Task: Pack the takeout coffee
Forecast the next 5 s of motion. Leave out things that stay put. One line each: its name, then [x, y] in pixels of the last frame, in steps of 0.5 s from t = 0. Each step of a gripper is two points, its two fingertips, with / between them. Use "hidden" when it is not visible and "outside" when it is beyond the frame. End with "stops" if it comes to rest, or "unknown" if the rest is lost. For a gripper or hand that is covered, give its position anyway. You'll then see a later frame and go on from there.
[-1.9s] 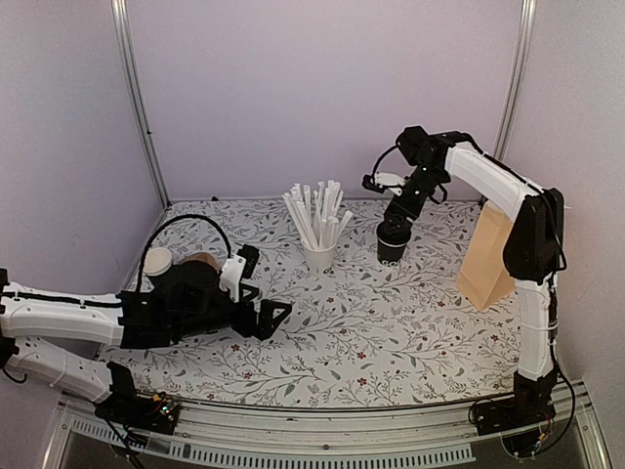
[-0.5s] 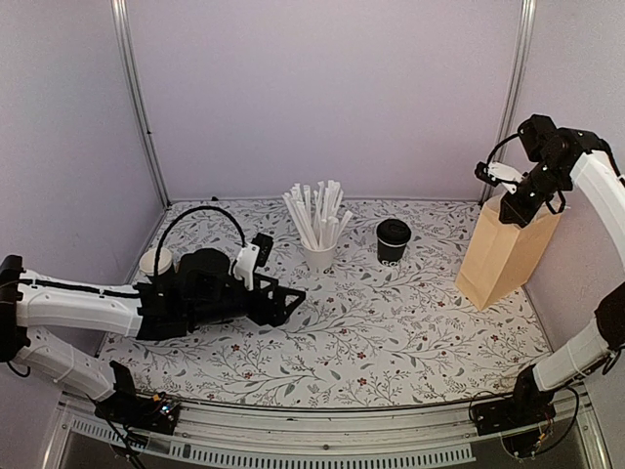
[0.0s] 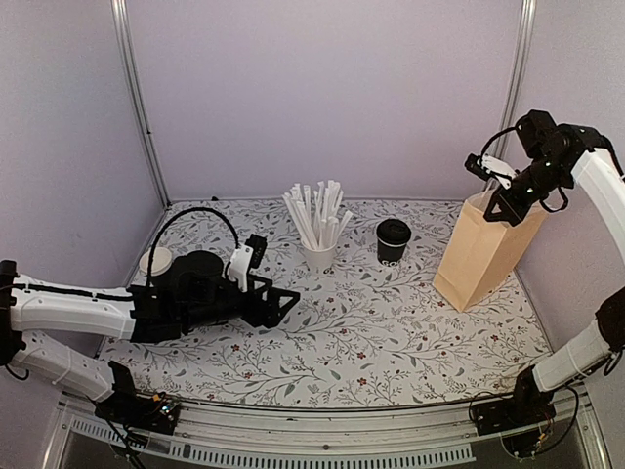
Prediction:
brown paper bag: [485, 251] [437, 260] [435, 256] [435, 256] [435, 256] [433, 255] [417, 269] [403, 288] stops
cardboard cup carrier: hidden hidden hidden [207, 283] [207, 283] [207, 283] [207, 283] hidden [207, 283] [207, 283] [219, 285]
robot's left gripper: [271, 283]/[298, 295] [265, 282]/[293, 295] [262, 281]/[291, 293] [262, 287]/[289, 299] [256, 296]/[282, 308] [253, 292]/[278, 302] [248, 289]/[274, 300] [243, 284]/[271, 295] [191, 265]/[223, 264] [207, 294]/[213, 295] [239, 297]/[239, 297]
robot's right gripper: [486, 217]/[486, 217] [451, 237]/[451, 237] [439, 182]/[442, 166] [470, 159]/[479, 147] [475, 176]/[484, 169] [462, 199]/[467, 196] [456, 236]/[459, 232] [446, 264]/[449, 258] [442, 271]/[444, 265] [442, 267]/[447, 261] [448, 265]/[456, 257]

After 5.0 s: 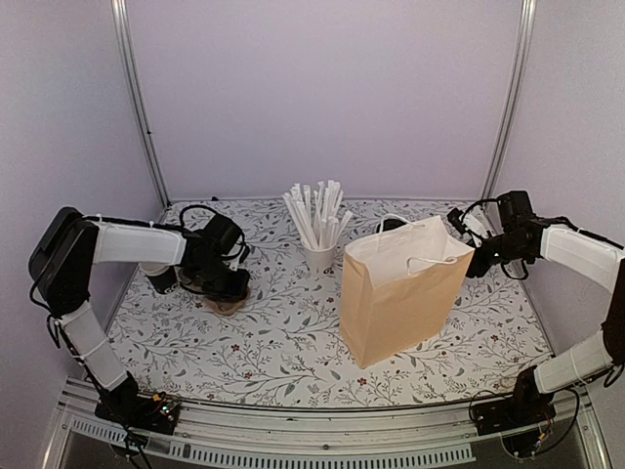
brown paper bag: [401, 289] [401, 289] [401, 289] [401, 289] [401, 289] [401, 289] [401, 289] [401, 289] [401, 289] [398, 291] [378, 299]
cardboard cup carrier: [221, 285] [254, 310] [252, 316] [250, 317] [250, 317] [250, 317] [250, 317] [250, 317] [250, 311] [255, 266] [270, 194]
robot's left gripper: [243, 298]/[243, 298] [266, 343]/[267, 343] [238, 304]/[253, 307] [233, 297]/[251, 305] [243, 307]/[258, 314] [246, 309]/[260, 315] [244, 311]/[259, 317] [243, 315]/[258, 321] [244, 317]/[255, 321] [250, 272]/[259, 275] [266, 190]/[274, 194]
robot's right gripper: [448, 265]/[456, 257] [448, 267]/[456, 259] [447, 268]/[455, 260] [447, 268]/[455, 260] [446, 268]/[454, 260] [446, 270]/[454, 262] [445, 270]/[454, 263] [445, 271]/[453, 263] [445, 271]/[453, 263] [443, 273]/[451, 265] [417, 292]/[418, 282]

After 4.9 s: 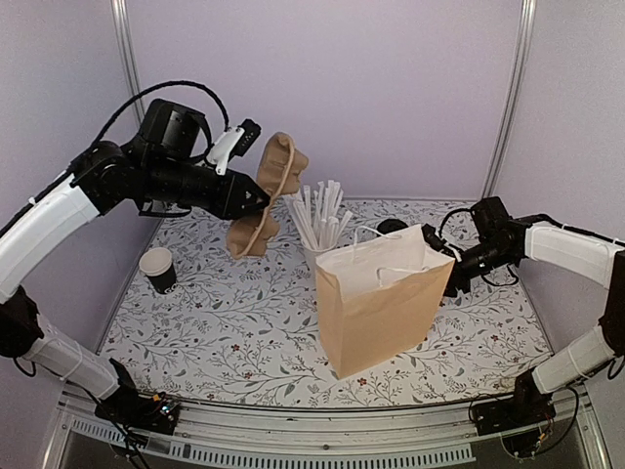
brown paper bag: [379, 299] [373, 302] [368, 305] [368, 305] [368, 305] [368, 305] [368, 305] [368, 305] [366, 306] [362, 306] [356, 307]
cardboard cup carrier: [267, 196] [290, 179] [308, 170] [315, 179] [325, 186] [335, 193] [347, 201] [363, 216] [358, 245] [356, 262] [353, 277]
robot's left gripper: [261, 200]/[269, 203] [291, 169]/[297, 174] [294, 171]/[300, 177] [309, 182]/[315, 189] [304, 178]/[310, 185] [310, 180]/[316, 188] [337, 202]/[343, 210] [354, 217]/[360, 225] [351, 245]/[357, 252] [357, 271]/[364, 278] [344, 285]/[351, 292]
robot's right gripper: [420, 290]/[423, 280] [429, 234]/[431, 216] [385, 245]/[377, 217] [371, 228]/[367, 211] [389, 244]/[377, 214] [366, 225]/[365, 221] [361, 222]/[361, 222] [361, 222]/[361, 221] [372, 220]/[370, 208] [403, 233]/[402, 220] [414, 241]/[415, 228]

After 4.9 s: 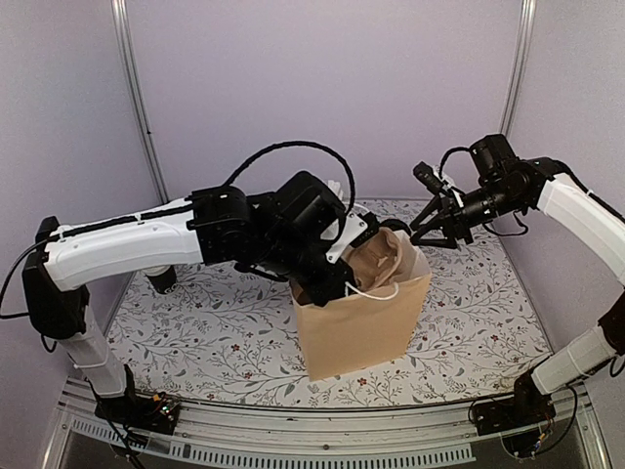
brown paper bag: [358, 307] [351, 309] [351, 309] [349, 309] [344, 311] [339, 318] [337, 323] [335, 323] [335, 324] [337, 325] [328, 316]
cardboard cup carrier: [355, 275] [348, 282] [351, 293] [352, 297] hidden [338, 332] [336, 342] hidden hidden hidden hidden
robot's left gripper: [346, 281]/[353, 289] [343, 292]/[349, 299] [345, 303]/[351, 309] [343, 301]/[349, 307] [339, 300]/[345, 306] [335, 307]/[341, 313] [332, 333]/[338, 339] [325, 339]/[330, 346] [323, 350]/[330, 361] [322, 331]/[338, 353] [326, 287]/[345, 312]
robot's right gripper: [413, 241]/[413, 228] [422, 242]/[419, 226] [424, 251]/[421, 234] [413, 293]/[396, 265] [362, 334]/[362, 334] [373, 354]/[360, 339] [434, 259]/[415, 216] [432, 265]/[418, 225] [422, 264]/[409, 226] [421, 264]/[408, 227] [411, 264]/[399, 230]

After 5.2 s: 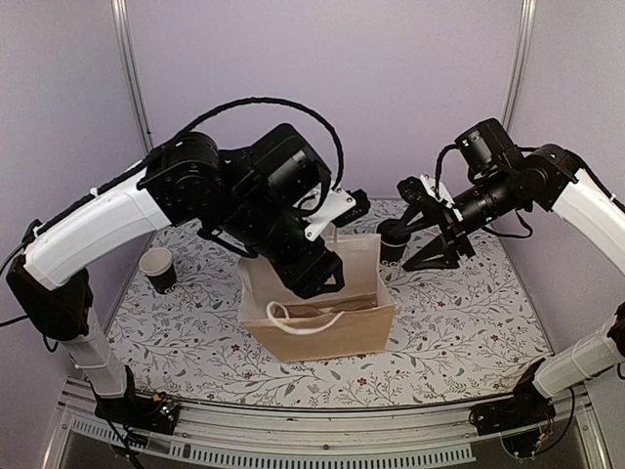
brown paper bag: [315, 304] [265, 302] [272, 311] [274, 311] [274, 311] [274, 311] [274, 311] [274, 311] [279, 307] [290, 302] [293, 298]
cardboard cup carrier: [317, 326] [269, 314] hidden hidden hidden hidden hidden hidden hidden hidden hidden
robot's left gripper: [319, 262]/[340, 287] [302, 243]/[321, 265] [296, 236]/[311, 242] [272, 261]/[285, 265] [277, 250]/[286, 257] [243, 213]/[256, 225] [241, 230]/[256, 250] [252, 218]/[263, 241] [271, 237]/[274, 243] [272, 248]/[273, 249] [269, 231]/[279, 253]
robot's right gripper: [405, 267]/[394, 235] [403, 267]/[392, 235] [387, 268]/[376, 242] [379, 271]/[366, 246] [373, 274]/[360, 250] [373, 274]/[360, 250] [347, 317]/[327, 285] [349, 323]/[331, 293] [355, 332]/[337, 302] [367, 321]/[352, 291] [385, 303]/[374, 274]

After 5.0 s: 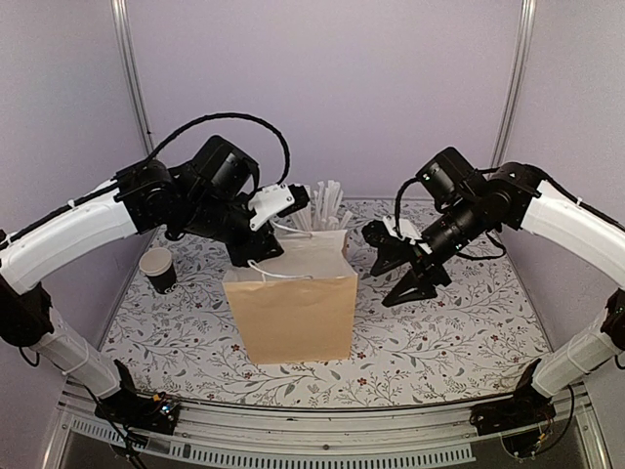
brown paper bag: [293, 298] [293, 298] [292, 294] [288, 284] [307, 297] [319, 329] [304, 311] [292, 298] stops
robot's left gripper: [270, 232]/[280, 253] [262, 218]/[273, 240] [276, 234]/[281, 244] [270, 228]/[270, 228] [294, 262]/[294, 262] [305, 311]/[305, 311] [284, 262]/[286, 267] [259, 216]/[276, 237] [194, 191]/[228, 223] [165, 222]/[202, 235] [172, 215]/[206, 226]
robot's right gripper: [385, 303]/[374, 274] [388, 304]/[378, 275] [398, 302]/[390, 275] [401, 292]/[396, 267] [399, 288]/[395, 265] [400, 285]/[397, 263] [399, 285]/[396, 263] [406, 230]/[414, 213] [395, 226]/[408, 210] [390, 229]/[403, 214] [387, 234]/[400, 220]

